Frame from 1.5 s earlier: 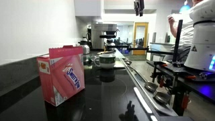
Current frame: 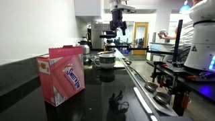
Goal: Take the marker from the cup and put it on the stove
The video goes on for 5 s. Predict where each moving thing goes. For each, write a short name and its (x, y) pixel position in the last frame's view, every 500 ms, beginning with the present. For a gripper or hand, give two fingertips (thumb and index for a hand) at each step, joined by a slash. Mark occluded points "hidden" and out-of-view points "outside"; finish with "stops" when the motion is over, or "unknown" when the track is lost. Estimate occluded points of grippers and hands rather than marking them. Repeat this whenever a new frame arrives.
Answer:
green and white marker: (108, 60) (108, 60) (108, 60) (107, 60) (106, 60) (107, 56) (107, 50) (105, 51) (99, 56) (92, 63) (91, 74)
human hand: (162, 33)/(159, 34) (163, 37)/(159, 38) (164, 39)/(160, 41) (165, 38)/(160, 40) (165, 38)/(161, 40) (168, 35)/(164, 36) (171, 30)/(167, 32) (172, 34)/(169, 35) (173, 38)/(170, 40) (175, 44)/(173, 46) (181, 41)/(179, 44)
gripper: (124, 36)/(116, 37) (117, 45)/(107, 46) (113, 53)/(105, 54) (112, 57)/(104, 59) (109, 60)/(105, 61) (107, 58)/(105, 59) (111, 46)/(109, 47) (116, 42)/(114, 43) (102, 55)/(100, 56) (93, 64)/(90, 65) (92, 71)/(87, 73)

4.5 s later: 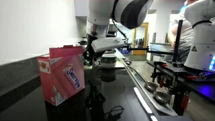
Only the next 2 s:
green and white marker: (92, 62) (91, 73) stops
human hand: (175, 44)/(173, 46) (181, 41)/(179, 44) (174, 30)/(170, 31) (172, 24)/(168, 25) (172, 22)/(168, 23)
gripper: (94, 63)/(91, 64) (92, 71)/(88, 73) (101, 64)/(89, 69) (112, 32)/(102, 35) (116, 26)/(108, 27)

